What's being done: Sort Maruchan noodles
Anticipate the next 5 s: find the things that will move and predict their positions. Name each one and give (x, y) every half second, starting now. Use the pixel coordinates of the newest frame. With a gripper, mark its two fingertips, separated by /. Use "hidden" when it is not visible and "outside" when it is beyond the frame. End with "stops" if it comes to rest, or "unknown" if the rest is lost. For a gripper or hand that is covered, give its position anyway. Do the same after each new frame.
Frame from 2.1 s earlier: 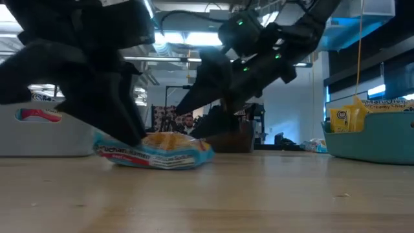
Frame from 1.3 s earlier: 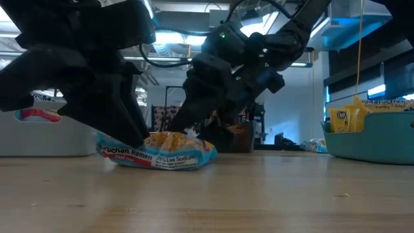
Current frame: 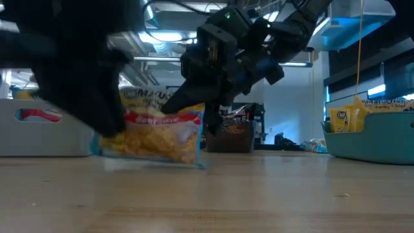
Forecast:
beef ramen packet: (150, 126) (174, 116) (177, 113) (169, 100) (164, 81) (147, 75) (109, 88) (72, 101) (64, 112) (69, 118) (78, 121)
white plastic basket: (47, 128) (47, 128) (47, 128) (47, 128) (47, 128) (47, 128) (47, 128) (47, 128) (65, 129) (80, 129) (89, 129)
robot's left gripper: (124, 132)/(116, 138) (131, 39)/(126, 38) (158, 31)/(156, 24) (171, 77)/(170, 67) (173, 90)/(172, 84) (131, 56)/(129, 50) (80, 49)/(82, 47) (74, 90)/(77, 91) (77, 118)/(79, 119) (94, 114)/(95, 115) (106, 114)/(110, 114)
robot's right gripper: (161, 111)/(163, 123) (186, 107)/(187, 112) (191, 105)/(192, 108) (179, 89)/(181, 93) (173, 82)/(177, 88) (204, 62)/(208, 69) (209, 80)/(215, 84) (197, 67)/(203, 76) (172, 50)/(179, 60) (138, 83)/(145, 90) (97, 95)/(108, 94)

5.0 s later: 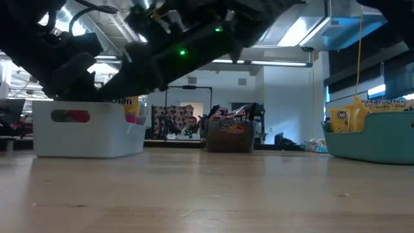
beef ramen packet: (78, 121) (80, 122) (95, 121) (102, 121) (107, 122) (111, 122) (114, 123) (116, 123) (117, 123) (120, 123) (121, 124)
white plastic basket: (89, 129) (92, 129) (106, 130) (113, 130) (119, 130) (122, 130) (124, 131) stops
robot's left gripper: (106, 114)/(110, 114) (108, 115)/(112, 115) (112, 113)/(111, 118) (116, 114)/(114, 120) (119, 105)/(117, 117) (121, 107)/(118, 118) (125, 95)/(124, 102) (125, 99)/(126, 105) (129, 87)/(129, 93) (133, 70)/(134, 72) (133, 69)/(134, 70)
robot's right gripper: (97, 95)/(108, 94) (92, 119)/(99, 118) (95, 120)/(97, 120) (97, 121)/(97, 121) (97, 122)/(98, 122) (98, 124)/(98, 124) (97, 123)/(98, 123) (98, 124)/(98, 124) (98, 124)/(98, 124) (97, 124)/(99, 124) (127, 93)/(131, 97)

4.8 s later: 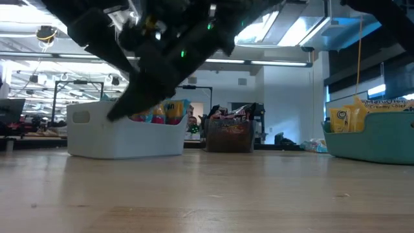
beef ramen packet: (318, 146) (318, 146) (318, 146) (318, 146) (318, 146) (318, 146) (318, 146) (318, 146) (318, 146) (311, 146) (304, 146)
robot's left gripper: (132, 69)/(133, 71) (137, 66)/(139, 64) (168, 41)/(172, 27) (195, 46)/(201, 32) (197, 61)/(204, 49) (196, 66)/(203, 54) stops
robot's right gripper: (108, 123)/(113, 123) (184, 71)/(185, 76) (260, 51)/(256, 58) (312, 44)/(313, 52) (314, 63)/(320, 66) (303, 94)/(311, 93) (314, 122)/(323, 121) (317, 138)/(318, 138) (316, 146)/(317, 146) (296, 146)/(297, 146) (286, 148)/(286, 147)

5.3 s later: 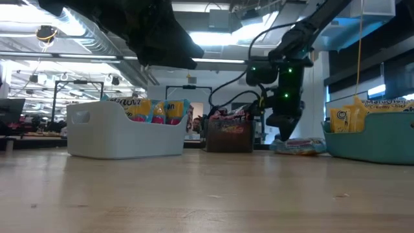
beef ramen packet: (299, 146) (301, 147) (304, 148) (295, 149) (285, 150) (285, 150) (284, 150) (279, 150) (274, 151) stops
robot's left gripper: (196, 65)/(203, 56) (198, 65)/(202, 53) (196, 62)/(198, 48) (196, 62)/(198, 48) (197, 60)/(200, 45) (217, 58)/(223, 42) (250, 100)/(263, 95) (238, 126)/(250, 125) (235, 99)/(245, 99) (243, 110)/(248, 110) (256, 97)/(259, 101)
robot's right gripper: (286, 148)/(287, 147) (281, 147)/(281, 146) (279, 123)/(280, 123) (289, 143)/(289, 143) (269, 131)/(269, 132) (302, 112)/(302, 113) (299, 125)/(299, 127) (289, 134)/(286, 143) (281, 90)/(268, 106) (303, 141)/(296, 142) (273, 134)/(277, 135)

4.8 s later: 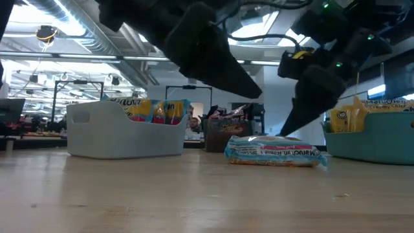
beef ramen packet: (275, 151) (275, 151) (275, 151) (277, 151) (270, 142) (267, 125) (255, 132) (236, 152) (253, 146) (270, 140) (265, 123)
robot's left gripper: (253, 96)/(258, 95) (256, 123)/(258, 136) (256, 122)/(251, 141) (257, 142)/(254, 162) (239, 114)/(239, 136) (249, 79)/(250, 100) (254, 77)/(259, 87) (229, 93)/(222, 87) (215, 106)/(201, 106) (219, 141)/(214, 160) (217, 127)/(215, 147)
robot's right gripper: (283, 134)/(283, 136) (275, 152)/(280, 152) (272, 155)/(277, 157) (272, 154)/(278, 158) (277, 152)/(282, 161) (272, 127)/(271, 144) (266, 126)/(266, 142) (279, 107)/(274, 129) (259, 115)/(259, 141) (258, 125)/(257, 167) (242, 116)/(241, 146)

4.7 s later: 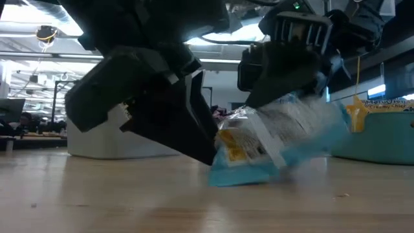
beef ramen packet: (277, 138) (258, 113) (227, 57) (210, 26) (211, 25) (214, 20) (204, 8) (157, 10) (127, 21) (124, 29) (132, 22)
robot's left gripper: (218, 138)/(215, 158) (205, 109)/(203, 128) (202, 23)/(200, 45) (200, 7)/(202, 35) (205, 10)/(206, 38) (208, 14)/(209, 27) outside outside (108, 3)/outside (116, 10)/outside outside
robot's right gripper: (251, 108)/(248, 154) (237, 116)/(236, 135) (212, 35)/(211, 57) (197, 5)/(195, 25) (197, 8)/(195, 28) (198, 6)/(195, 30) outside/(202, 27) outside/(205, 23) outside/(192, 3) outside/(165, 5) (134, 11)/(141, 38)

